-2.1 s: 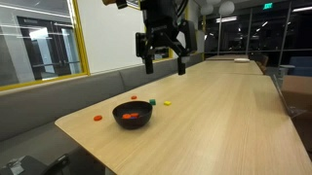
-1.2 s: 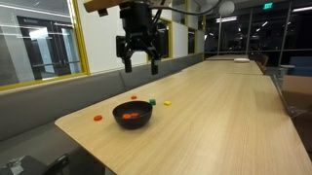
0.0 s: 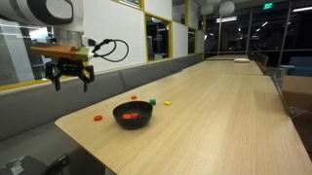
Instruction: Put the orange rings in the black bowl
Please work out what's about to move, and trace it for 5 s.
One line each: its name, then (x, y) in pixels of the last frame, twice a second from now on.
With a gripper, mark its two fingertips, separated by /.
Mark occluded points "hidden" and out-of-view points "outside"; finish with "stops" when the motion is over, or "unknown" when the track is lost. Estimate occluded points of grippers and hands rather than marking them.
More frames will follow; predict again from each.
orange ring: (98, 118) (98, 118) (98, 118) (98, 118) (98, 118) (98, 118) (98, 118) (98, 118) (99, 118) (101, 115) (105, 108)
gripper: (85, 90)/(60, 89) (92, 99)/(69, 100) (107, 106)/(87, 109) (112, 109)/(94, 113) (111, 111)/(93, 115) (112, 113)/(93, 117) (111, 115)/(92, 119) (110, 116)/(91, 120) (108, 115)/(92, 119) (105, 115)/(97, 117) (109, 107)/(101, 109)

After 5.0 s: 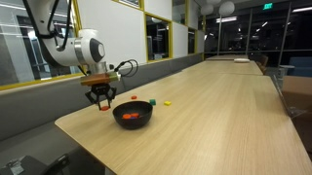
orange ring: (105, 108) (120, 92) (138, 93) (137, 102) (138, 116) stops
gripper: (109, 107)/(101, 109) (125, 91)/(117, 92) (143, 93)/(135, 94) (141, 100)/(132, 101) (140, 102)/(124, 103) (135, 93)/(116, 94) (130, 93)/(114, 93) (135, 98)/(120, 98) (143, 102)/(129, 101) (148, 102)/(134, 101) (146, 103)/(132, 103)

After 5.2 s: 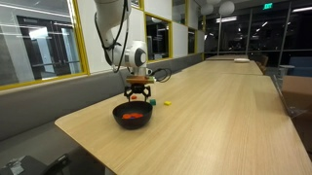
orange ring: hidden hidden (138, 102) (142, 92) (150, 88) (144, 94) (131, 101) (129, 106) (129, 112) stops
gripper: (145, 103)/(130, 103) (143, 104)/(132, 104) (142, 103)/(135, 104) (145, 93)/(139, 93) (156, 86)/(148, 87) (150, 94)/(141, 95) (137, 101)/(128, 101) (135, 103)/(118, 102) (139, 94)/(120, 94) (130, 90)/(114, 89) (129, 92)/(114, 91)

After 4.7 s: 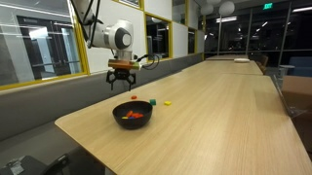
orange ring: (134, 98) (134, 98) (134, 98) (134, 98) (134, 98) (134, 98) (134, 98) (137, 97) (140, 97) (144, 91) (148, 85)
gripper: (129, 91)/(113, 90) (130, 93)/(115, 93) (133, 97)/(119, 98) (137, 96)/(124, 97) (140, 96)/(127, 98) (141, 97)/(129, 98) (141, 97)/(129, 98) (140, 97)/(133, 98) (142, 97)/(137, 98) (149, 90)/(143, 91) (152, 85)/(145, 86)

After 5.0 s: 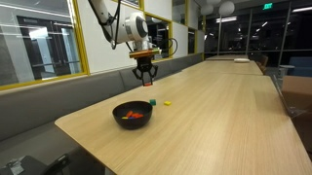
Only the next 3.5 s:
orange ring: (148, 85) (143, 90) (135, 99) (132, 106) (133, 112) (134, 115) stops
gripper: (152, 85)/(145, 86) (149, 91)/(140, 92) (140, 101)/(131, 101) (138, 105)/(126, 104) (144, 97)/(125, 95) (141, 71)/(120, 70) (134, 44)/(108, 44) (128, 26)/(99, 28)

